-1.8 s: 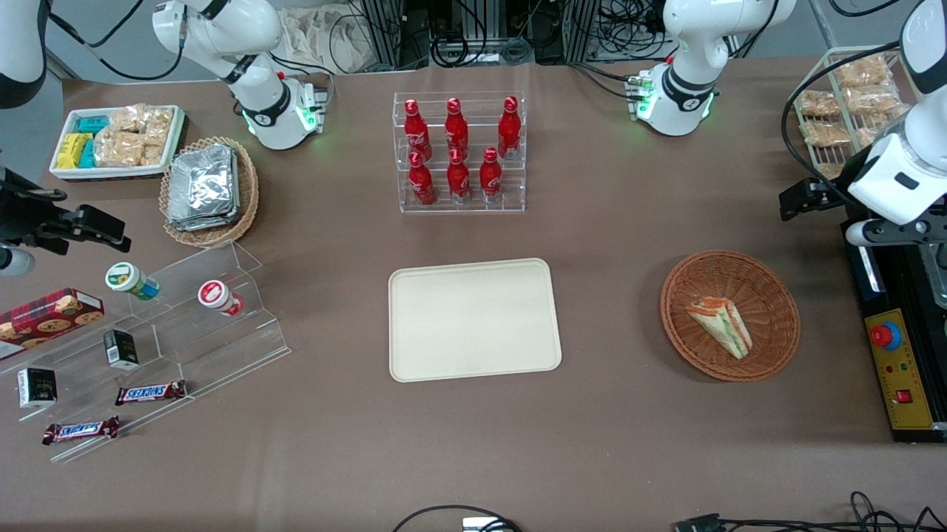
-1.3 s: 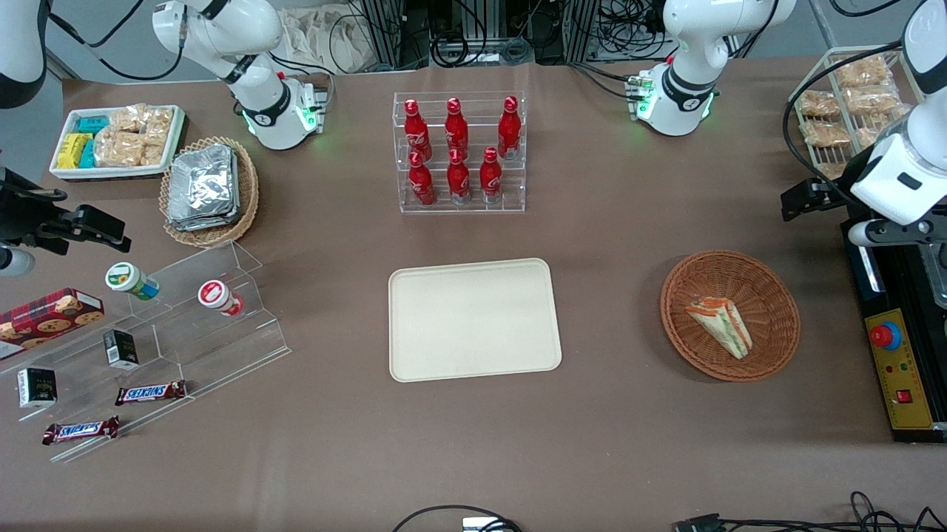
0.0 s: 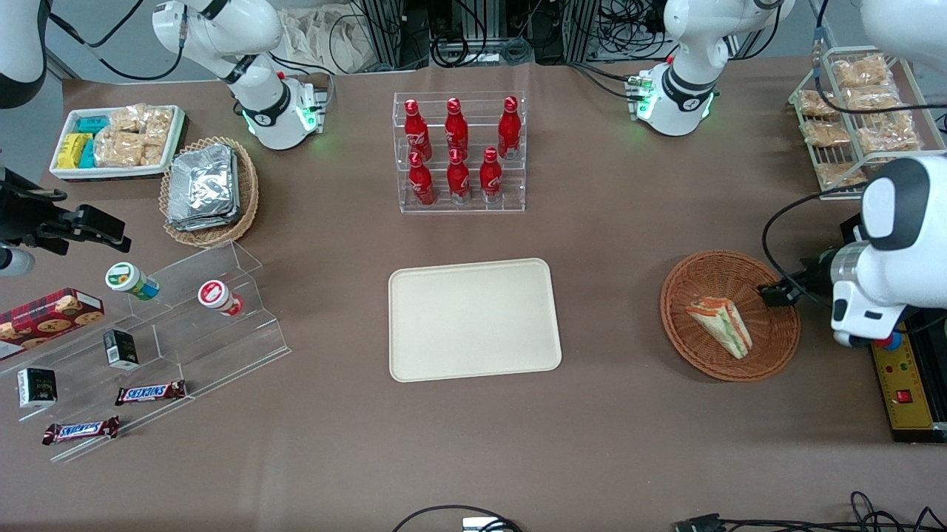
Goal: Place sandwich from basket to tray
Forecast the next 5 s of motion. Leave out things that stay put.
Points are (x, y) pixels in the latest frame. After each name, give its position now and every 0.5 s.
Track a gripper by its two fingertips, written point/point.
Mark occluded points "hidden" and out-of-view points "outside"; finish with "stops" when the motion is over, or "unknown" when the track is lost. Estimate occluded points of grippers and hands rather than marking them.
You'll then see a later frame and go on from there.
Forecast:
wrapped triangular sandwich: (721, 325) (721, 325) (721, 325) (721, 325) (721, 325) (731, 317) (730, 308) (675, 297) (595, 295) (555, 302) (539, 308)
gripper: (761, 291)/(800, 264) (743, 322)/(778, 296) (728, 338)/(760, 313) (712, 338)/(742, 314) (702, 331)/(730, 307) (712, 322)/(721, 314) (727, 307)/(735, 301) (664, 294)/(673, 291) (580, 289)/(589, 288) (546, 300)/(554, 299) (519, 298)/(528, 297)

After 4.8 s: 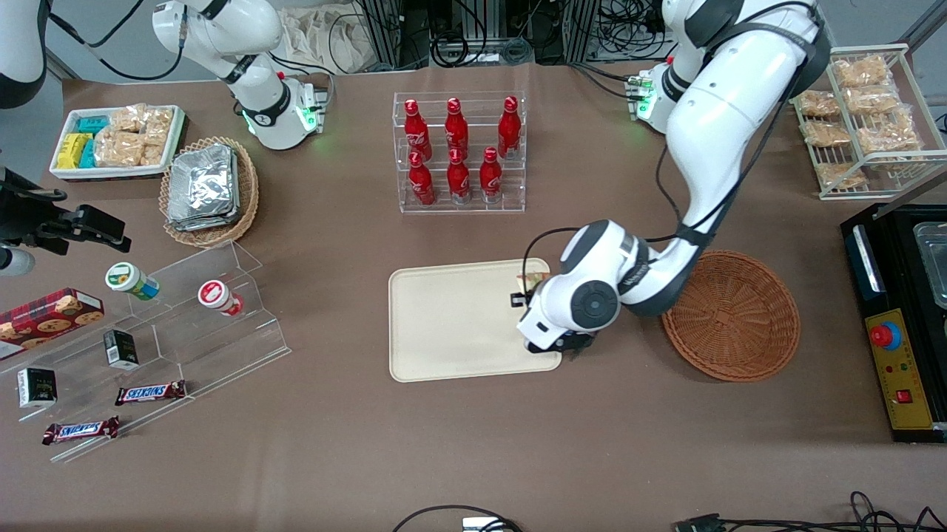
gripper: (526, 297)/(535, 296) (522, 301)/(532, 300) (519, 306)/(545, 303) (524, 315)/(565, 310) (623, 278)/(675, 274) (752, 227)/(815, 222) (814, 226)/(883, 223) (805, 223)/(871, 220) (788, 209)/(854, 207) (785, 209)/(846, 204) (784, 214)/(845, 210)

